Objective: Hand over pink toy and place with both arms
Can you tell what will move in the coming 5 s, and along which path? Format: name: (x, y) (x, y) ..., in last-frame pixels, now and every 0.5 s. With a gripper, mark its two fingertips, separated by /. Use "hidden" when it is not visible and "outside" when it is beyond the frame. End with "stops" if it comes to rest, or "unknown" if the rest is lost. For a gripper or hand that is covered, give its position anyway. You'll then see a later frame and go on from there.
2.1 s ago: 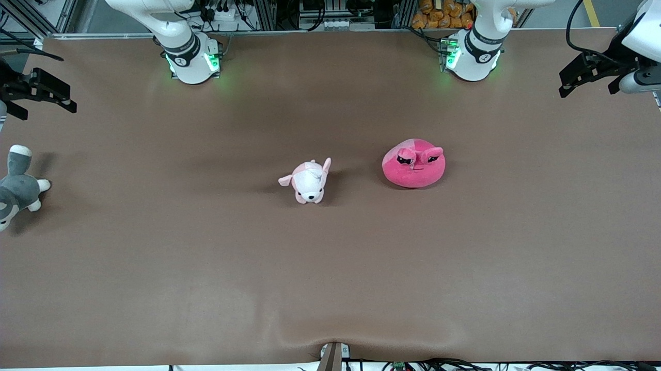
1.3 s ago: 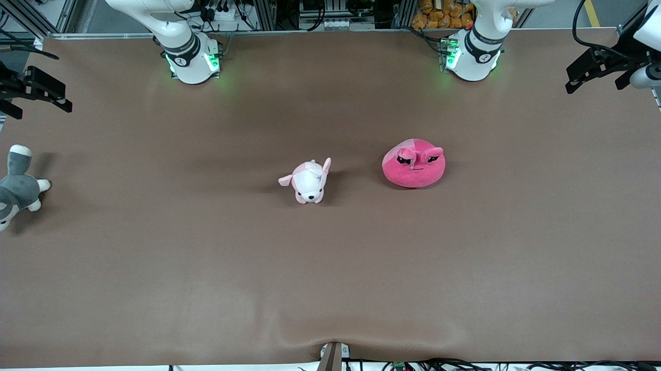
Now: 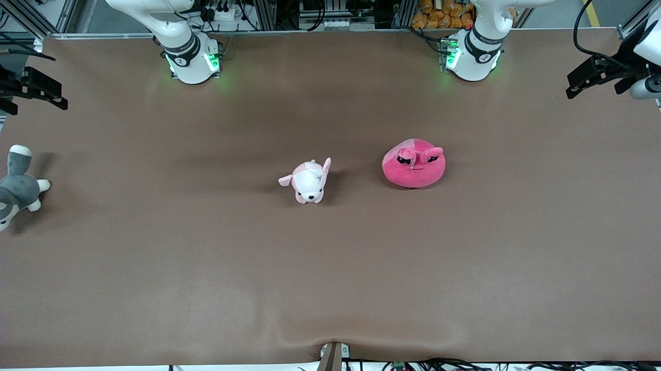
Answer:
robot's left gripper: (572, 98)/(617, 92) (571, 98)/(616, 93) (568, 101)/(613, 96) (560, 117)/(602, 108) (544, 132)/(580, 121) (523, 141)/(553, 125) (486, 154)/(507, 132) (449, 175)/(455, 145) (442, 173)/(440, 142) (442, 169)/(438, 138) (437, 165)/(432, 136)
robot's right gripper: (18, 111)/(65, 106) (21, 112)/(67, 107) (15, 109)/(61, 105) (17, 107)/(62, 105) (21, 103)/(66, 106) (22, 103)/(66, 105) (24, 101)/(68, 103) (30, 109)/(71, 113) (33, 116)/(73, 121) (48, 109)/(87, 121) (57, 107)/(93, 122)

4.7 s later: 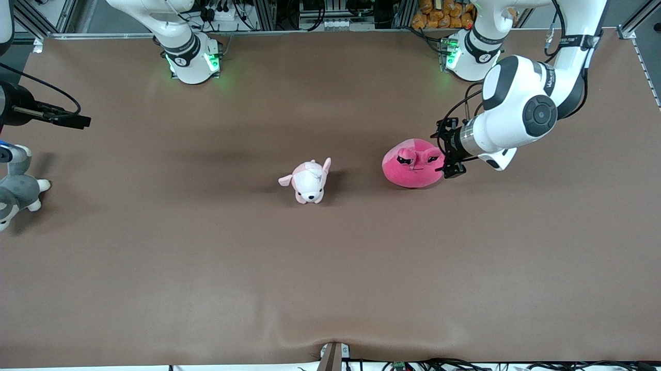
round bright pink plush toy: (414, 164) (414, 164) (414, 164) (414, 164) (417, 167) (420, 170) (423, 173) (400, 172) (373, 171) (352, 171) (347, 173)
robot's left gripper: (439, 168)/(434, 137) (436, 165)/(430, 136) (431, 165)/(426, 136) (431, 163)/(426, 142) (428, 158)/(427, 153) (436, 164)/(435, 160) (445, 161)/(444, 156) (418, 148)/(417, 143) (377, 143)/(376, 139) (360, 154)/(359, 150) (357, 154)/(356, 150)
robot's right gripper: (49, 108)/(87, 121) (66, 105)/(100, 123) (70, 105)/(103, 123) (94, 99)/(123, 122) (170, 98)/(188, 131) (242, 108)/(248, 147) (299, 128)/(294, 166) (317, 137)/(310, 173) (321, 138)/(310, 175) (331, 136)/(319, 173) (335, 160)/(329, 175)

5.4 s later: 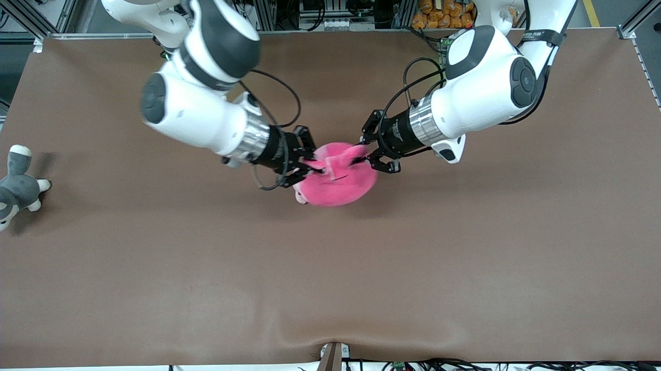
round bright pink plush toy: (336, 174) (257, 187) (178, 199) (150, 206) (147, 209) stops
robot's left gripper: (359, 159)/(356, 148) (398, 171)/(393, 134) (468, 154)/(490, 125) (519, 146)/(557, 132) (544, 146)/(586, 135) (562, 143)/(608, 135) (579, 121)/(626, 114) (569, 103)/(615, 97) (572, 95)/(619, 89) stops
robot's right gripper: (322, 166)/(321, 170) (221, 188)/(219, 192) (127, 195)/(126, 199) (117, 189)/(116, 193) (108, 172)/(111, 189) (79, 131)/(93, 162) (57, 89)/(95, 101) (43, 116)/(89, 112) (22, 95)/(68, 93) stops

